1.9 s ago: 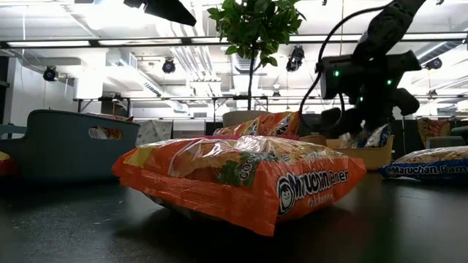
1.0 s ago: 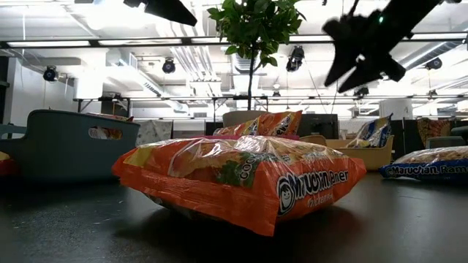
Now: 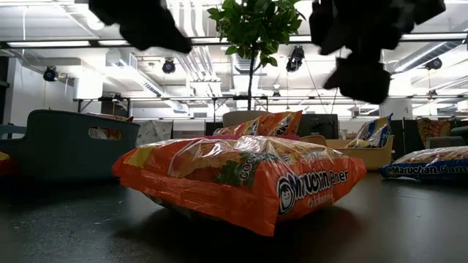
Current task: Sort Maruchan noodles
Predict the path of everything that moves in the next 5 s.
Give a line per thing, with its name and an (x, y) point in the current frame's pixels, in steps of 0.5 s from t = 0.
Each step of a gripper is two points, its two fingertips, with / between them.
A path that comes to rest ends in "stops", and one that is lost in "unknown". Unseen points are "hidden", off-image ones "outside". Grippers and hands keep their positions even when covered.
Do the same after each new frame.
orange chicken ramen packet: (240, 181) (240, 181) (240, 183) (242, 183) (245, 181) (246, 179) (246, 178) (239, 168) (237, 123) (240, 55) (249, 79)
left gripper: (187, 52)/(191, 45) (156, 83)/(165, 77) (158, 134)/(170, 128) (154, 165)/(169, 157) (146, 184)/(163, 173) (145, 190)/(163, 178) (148, 187)/(167, 174) (153, 142)/(165, 135) (153, 83)/(159, 78) (148, 14)/(151, 9) (142, 18)/(145, 13)
right gripper: (323, 88)/(322, 54) (354, 121)/(345, 83) (342, 142)/(322, 102) (325, 156)/(291, 102) (306, 166)/(255, 91) (297, 169)/(241, 90) (295, 168)/(241, 94) (282, 156)/(237, 99) (268, 115)/(236, 77) (254, 55)/(237, 37) (254, 72)/(244, 66)

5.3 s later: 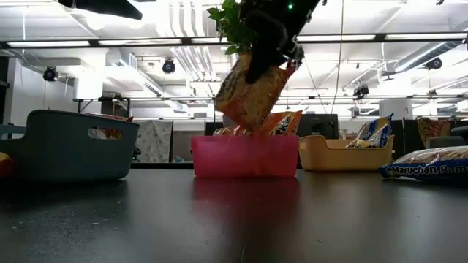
orange chicken ramen packet: (254, 91) (253, 111) (256, 122) (258, 134) stops
left gripper: (139, 20)/(142, 15) (140, 21)/(142, 17) (140, 21)/(142, 17) (140, 21)/(142, 17) (141, 18)/(143, 13) (148, 7)/(151, 4) outside outside outside outside outside
right gripper: (254, 82)/(248, 82) (257, 101)/(251, 104) (258, 112)/(253, 115) (259, 125)/(255, 129) (262, 107)/(259, 112) (268, 50)/(265, 49) (277, 14)/(273, 10) (283, 2)/(279, 0) (282, 6)/(278, 2) (281, 10)/(278, 6) (284, 13)/(281, 9)

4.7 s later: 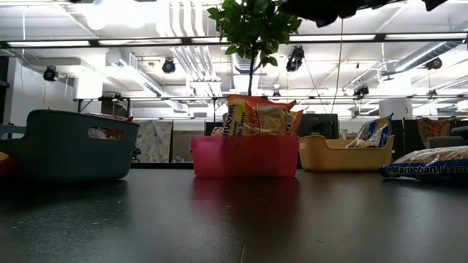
dark red ramen packet: (1, 165) (1, 165) (1, 165) (1, 165) (1, 165) (6, 158) (44, 132) (140, 127) (179, 160) (183, 168) (197, 169)
left gripper: outside outside outside outside outside outside (79, 94)/(82, 88) (147, 89)/(150, 83) (166, 85)/(172, 79) (164, 124)/(170, 119) (214, 128)/(219, 122)
right gripper: (281, 12)/(278, 8) (285, 13)/(282, 10) (285, 15)/(282, 11) (285, 15)/(282, 12) (285, 15)/(282, 12) (285, 15)/(282, 12) (284, 15)/(281, 11) (283, 10)/(280, 6) (283, 10)/(280, 6) (281, 17)/(278, 12) (289, 36)/(286, 30)

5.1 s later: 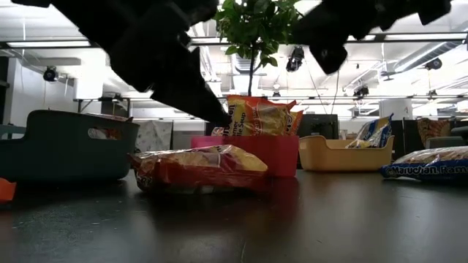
dark red ramen packet: (200, 169) (200, 169) (202, 170) (206, 171) (216, 157) (216, 156) (216, 156) (216, 156) (218, 157) (229, 136) (194, 94)
left gripper: (227, 126)/(231, 121) (183, 58)/(186, 56) (177, 61)/(181, 50) (175, 62)/(179, 43) (155, 100)/(169, 78) (155, 116)/(175, 92) (162, 131)/(185, 108) (168, 140)/(194, 119) (176, 137)/(189, 129) (199, 96)/(208, 93) (178, 52)/(185, 50)
right gripper: (291, 40)/(288, 34) (249, 113)/(246, 107) (228, 139)/(224, 133) (219, 153)/(215, 148) (244, 153)/(240, 146) (247, 156)/(243, 148) (246, 157)/(242, 149) (246, 157)/(242, 149) (245, 152)/(241, 146) (245, 95)/(241, 88) (257, 57)/(253, 50)

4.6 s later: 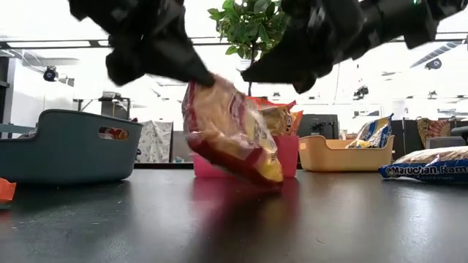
dark red ramen packet: (231, 131) (184, 84) (137, 38) (101, 45) (62, 91) (44, 113) (31, 118) (35, 115) (30, 122) (25, 120) (23, 119)
left gripper: (205, 86)/(213, 83) (171, 43)/(178, 42) (137, 0)/(143, 0) outside (70, 62)/(76, 59) (44, 90)/(50, 86) (6, 107)/(13, 102) (83, 68)/(88, 65) (59, 105)/(64, 102) (78, 85)/(83, 81) (153, 20)/(156, 18)
right gripper: (245, 81)/(241, 74) (260, 51)/(256, 44) (275, 22)/(272, 15) (275, 22)/(272, 15) (275, 22)/(272, 15) (275, 22)/(272, 15) (275, 22)/(272, 15) (275, 22)/(272, 15) (276, 22)/(273, 15) (279, 24)/(276, 18) (360, 90)/(356, 87)

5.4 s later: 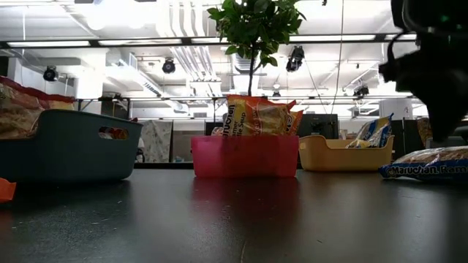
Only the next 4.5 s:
blue soy sauce ramen packet: (434, 164) (408, 167) (407, 169) (359, 171) (347, 171) (347, 171) (347, 171) (346, 170) (342, 163) (336, 160)
left gripper: outside (200, 13)/(204, 9) (225, 56)/(229, 50) (233, 58)/(238, 51) (264, 89)/(268, 83) (300, 131)/(305, 125) (310, 155)/(315, 148) (306, 172)/(312, 165) (295, 182)/(301, 176) (291, 184)/(298, 177)
right gripper: (441, 142)/(436, 140) (376, 142)/(369, 139) (418, 152)/(407, 149) (346, 133)/(339, 129) (345, 124)/(338, 119) (369, 119)/(362, 114) (398, 137)/(385, 123) (397, 144)/(378, 136) (377, 155)/(350, 126) (354, 160)/(324, 131)

